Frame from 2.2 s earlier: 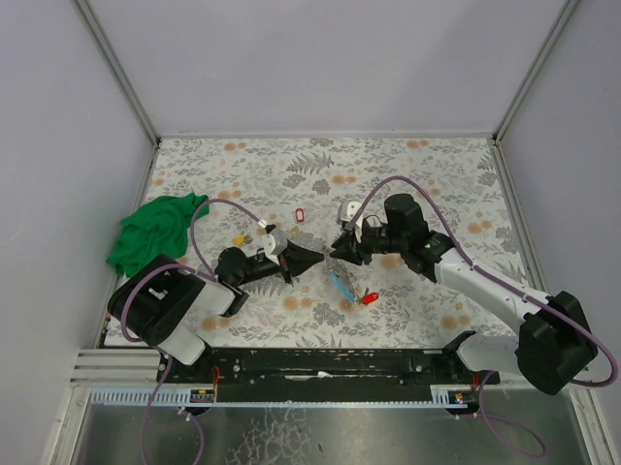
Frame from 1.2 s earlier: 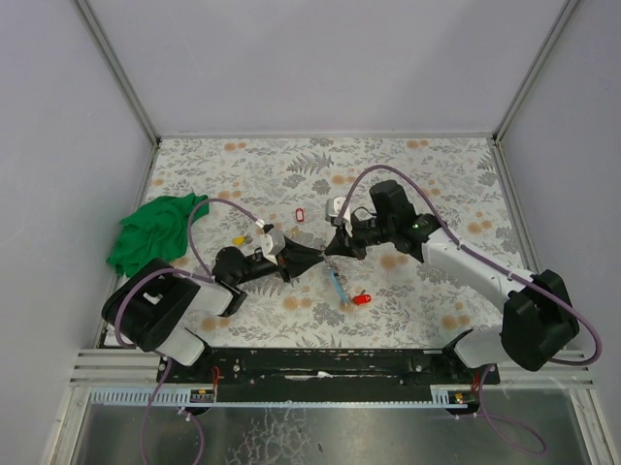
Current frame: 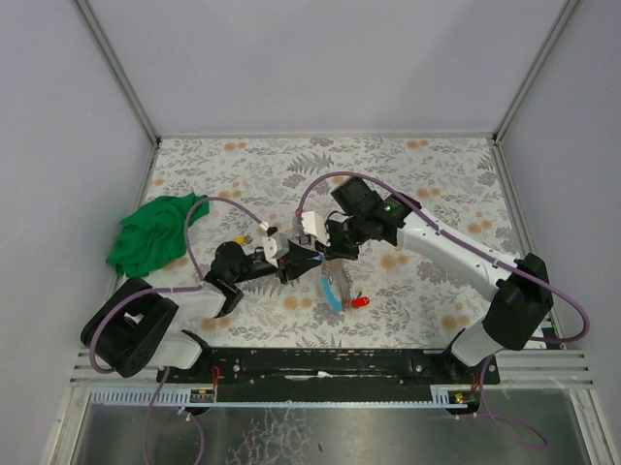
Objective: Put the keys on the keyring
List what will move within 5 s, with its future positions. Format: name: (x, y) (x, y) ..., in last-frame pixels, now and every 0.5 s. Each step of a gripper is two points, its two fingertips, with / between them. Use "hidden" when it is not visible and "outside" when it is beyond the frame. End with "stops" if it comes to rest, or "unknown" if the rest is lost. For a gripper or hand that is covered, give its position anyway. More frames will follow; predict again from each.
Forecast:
large metal keyring with blue grip: (335, 285) (339, 285) (330, 280) (324, 284) (320, 283) (319, 283) (325, 288) (331, 292) (329, 289) (322, 280) (315, 272)
key with solid red tag: (360, 300) (363, 300) (360, 300) (357, 300) (353, 299) (353, 300) (358, 305) (363, 310) (354, 306) (334, 295) (314, 285)
key with blue tag: (317, 258) (317, 254) hidden (315, 256) (315, 256) (318, 257) (334, 257) (349, 257) stops
robot's left gripper: (320, 254)/(322, 259) (323, 258)/(323, 258) (312, 258)/(312, 258) (302, 265)/(302, 265) (296, 268)/(296, 268) (296, 269)/(296, 269) (302, 274)/(302, 274) (311, 274)/(311, 274) (313, 269)/(313, 269) (309, 246)/(309, 246) (311, 262)/(311, 262)
robot's right gripper: (327, 258)/(327, 258) (326, 259)/(326, 259) (327, 257)/(328, 243) (317, 239)/(330, 217) (317, 243)/(332, 228) (303, 253)/(314, 240) (325, 252)/(336, 245) (358, 270)/(371, 265) (358, 257)/(368, 254) (356, 251)/(364, 248) (359, 257)/(363, 256)

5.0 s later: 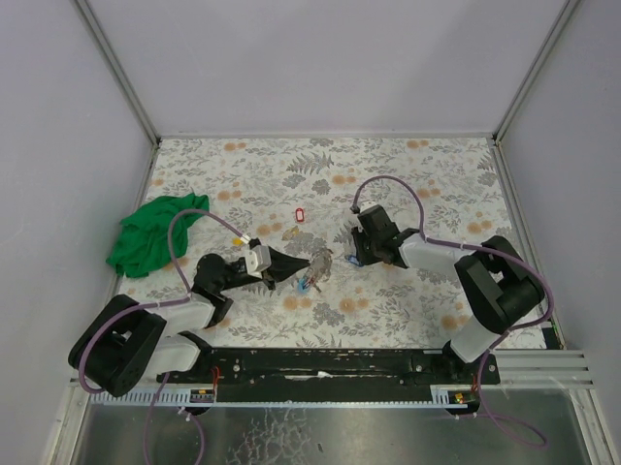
key with solid red tag: (312, 284) (306, 294) (306, 302) (313, 301) (320, 297) (325, 295) stops
robot's right gripper: (358, 258)/(363, 257) (352, 267)/(361, 262) (352, 266)/(357, 258) (345, 261)/(347, 256) (348, 267)/(348, 261) (350, 261)/(350, 260) (351, 258)/(351, 258) (349, 256)/(349, 256) stops

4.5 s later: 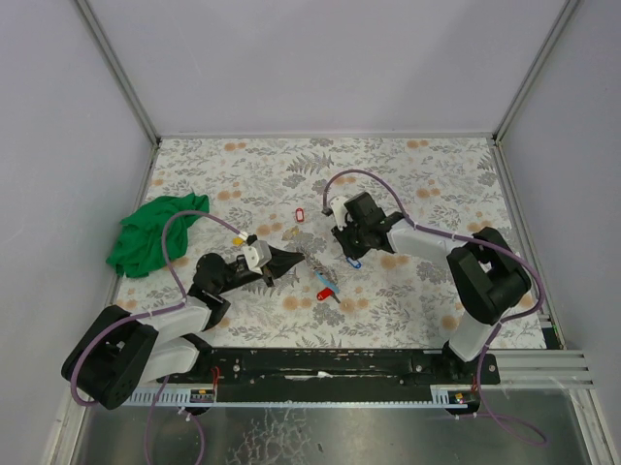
large metal keyring with blue grip: (321, 272) (322, 272) (324, 273) (327, 275) (331, 278) stops
key with blue tag: (353, 261) (353, 261) (351, 257) (343, 261) (335, 268) (330, 269) stops
robot's left gripper: (305, 255)/(305, 255) (305, 255)/(305, 255) (305, 256)/(305, 256) (311, 261)/(311, 261) (315, 262)/(315, 262) stops
robot's right gripper: (346, 254)/(349, 251) (346, 256)/(348, 254) (347, 255)/(347, 255) (343, 248)/(343, 248) (334, 262)/(334, 262) (328, 268)/(328, 268) stops

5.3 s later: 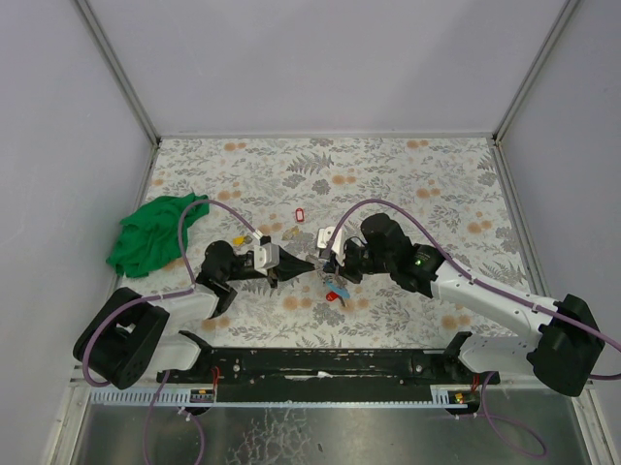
large metal keyring with blue grip: (333, 280) (333, 280) (332, 280) (331, 279) (328, 277) (322, 276) (320, 276) (324, 276) stops
robot's left gripper: (315, 266)/(315, 266) (316, 266)/(316, 266) (316, 267)/(316, 267) (317, 261)/(317, 261) (317, 255)/(317, 255) (316, 252)/(317, 254) (315, 253)/(318, 261) (319, 253)/(322, 264) (325, 257)/(326, 263) stops
robot's right gripper: (324, 269)/(324, 269) (323, 268)/(323, 268) (321, 270)/(321, 270) (321, 268)/(321, 268) (322, 265)/(322, 265) (327, 259)/(327, 259) (330, 256)/(330, 256) (331, 258)/(331, 258) (330, 260)/(330, 260) (329, 262)/(329, 262) (333, 266)/(333, 266)

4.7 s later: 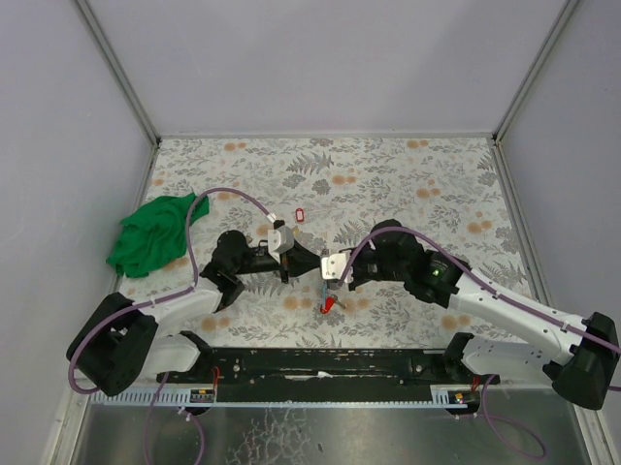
key with solid red tag: (331, 304) (337, 309) (341, 312) (340, 309) (339, 306) (339, 306) (342, 308) stops
robot's right gripper: (330, 261)/(330, 261) (331, 267)/(331, 267) (328, 265)/(328, 265) (331, 257)/(331, 257) (333, 261)/(333, 261) (331, 262)/(331, 262) (338, 269)/(338, 269) (333, 269)/(333, 269) (339, 274)/(342, 262) (329, 283)/(338, 266) (328, 291)/(336, 280)

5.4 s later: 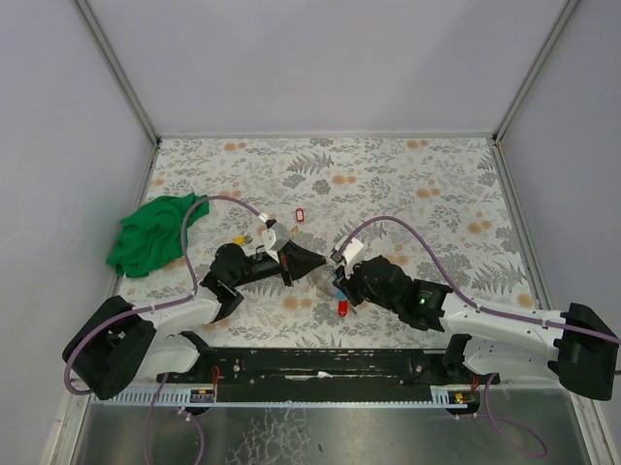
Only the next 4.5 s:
key with solid red tag: (344, 307) (341, 305) (339, 303) (338, 302) stops
robot's left gripper: (327, 260)/(327, 261) (327, 267)/(330, 274) (313, 253)/(317, 258) (317, 253)/(319, 253) (318, 253)/(320, 252) (318, 256)/(320, 255) (320, 255)/(321, 254) stops

